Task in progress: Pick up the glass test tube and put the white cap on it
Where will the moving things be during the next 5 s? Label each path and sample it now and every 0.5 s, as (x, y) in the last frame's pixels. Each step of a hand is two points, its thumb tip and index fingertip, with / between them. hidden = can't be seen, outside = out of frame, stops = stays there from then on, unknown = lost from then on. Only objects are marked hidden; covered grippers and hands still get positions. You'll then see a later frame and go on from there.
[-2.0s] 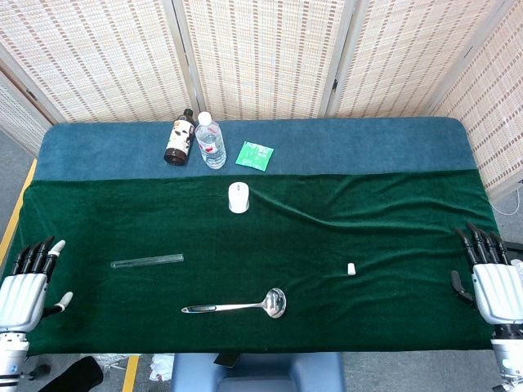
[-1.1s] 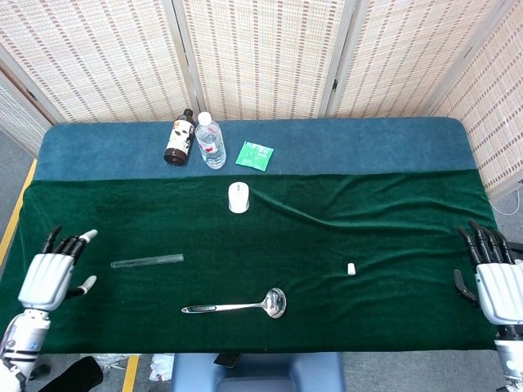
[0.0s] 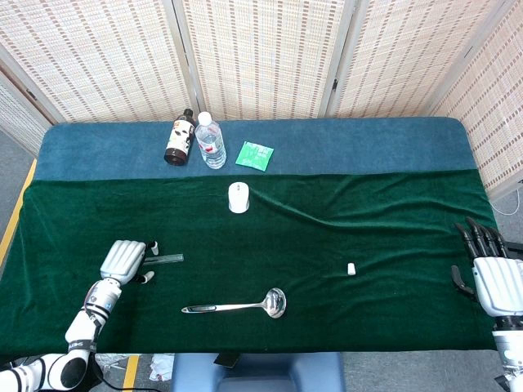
glass test tube: (147, 261) (147, 261) (147, 261) (148, 262) (151, 258) (149, 265) (147, 271) (147, 272) (145, 272) (145, 273) (143, 268)
white cap: (351, 269) (351, 269) (351, 269) (351, 269) (351, 269) (351, 269) (351, 269) (351, 269) (347, 261) (348, 258) (349, 256)
left robot hand: (152, 274)/(156, 252) (152, 269)/(154, 252) (150, 268)/(151, 256) (151, 268)/(152, 257) (155, 264)/(156, 252) (155, 271)/(156, 259) (153, 277)/(154, 265) (153, 278)/(154, 266) (152, 278)/(153, 267) (151, 278)/(152, 268) (150, 274)/(151, 263)
right robot hand: (454, 267)/(457, 225) (454, 266)/(457, 224) (454, 266)/(455, 224) (454, 266)/(456, 224) (448, 265)/(449, 223) (396, 270)/(392, 229) (365, 278)/(357, 235) (351, 275)/(342, 234) (346, 265)/(336, 223) (347, 261)/(338, 219) (351, 257)/(340, 214)

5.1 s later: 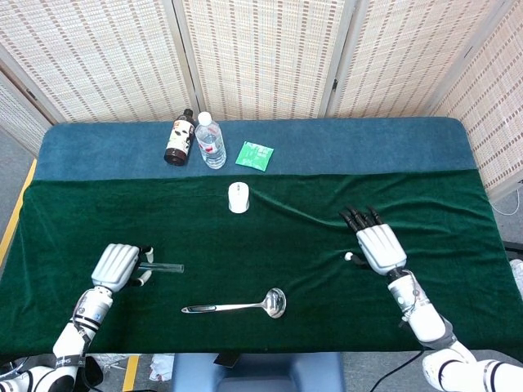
glass test tube: (143, 266) (144, 269) (144, 271) (143, 272) (141, 273) (141, 273) (146, 272) (166, 267) (191, 270) (206, 273) (209, 275)
white cap: (349, 256) (349, 256) (349, 256) (349, 256) (349, 256) (349, 256) (341, 256) (301, 257) (262, 261) (246, 264) (242, 267)
left robot hand: (150, 272)/(151, 261) (150, 274)/(150, 264) (150, 277)/(151, 266) (150, 278)/(150, 267) (147, 278)/(149, 268) (147, 279)/(148, 268) (152, 277)/(153, 266) (172, 273)/(174, 262) (197, 276)/(199, 263) (212, 279)/(214, 266) (215, 280)/(217, 268)
right robot hand: (352, 256)/(341, 213) (364, 259)/(357, 231) (356, 259)/(351, 243) (352, 261)/(346, 247) (351, 261)/(345, 249) (350, 260)/(345, 251) (342, 260)/(337, 250) (303, 262)/(297, 249) (265, 266)/(259, 252) (250, 269)/(242, 255) (246, 272)/(239, 258)

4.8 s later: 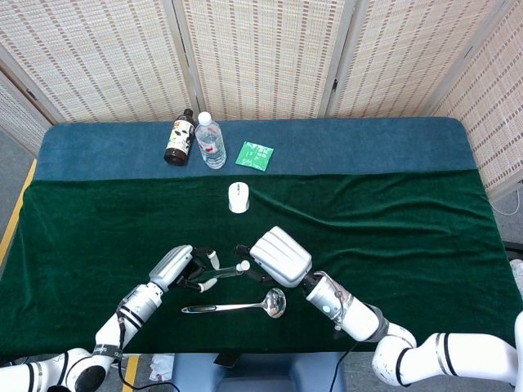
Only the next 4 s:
glass test tube: (209, 274) (209, 275) (209, 275) (208, 274) (206, 274) (204, 274) (197, 269) (190, 265) (192, 259)
white cap: (243, 266) (241, 268) (238, 268) (237, 267) (237, 267) (236, 268) (233, 269) (226, 265) (227, 260)
left robot hand: (215, 280)/(217, 268) (215, 280)/(217, 268) (217, 280)/(218, 268) (216, 279)/(217, 267) (214, 278)/(215, 266) (212, 278)/(213, 266) (200, 276)/(202, 264) (196, 270)/(198, 260) (192, 265)/(200, 254)
right robot hand: (247, 271)/(239, 257) (245, 273)/(237, 259) (243, 273)/(234, 260) (241, 272)/(233, 259) (241, 272)/(233, 258) (242, 272)/(222, 244) (257, 260)/(231, 221) (292, 247)/(270, 206) (312, 241)/(295, 199)

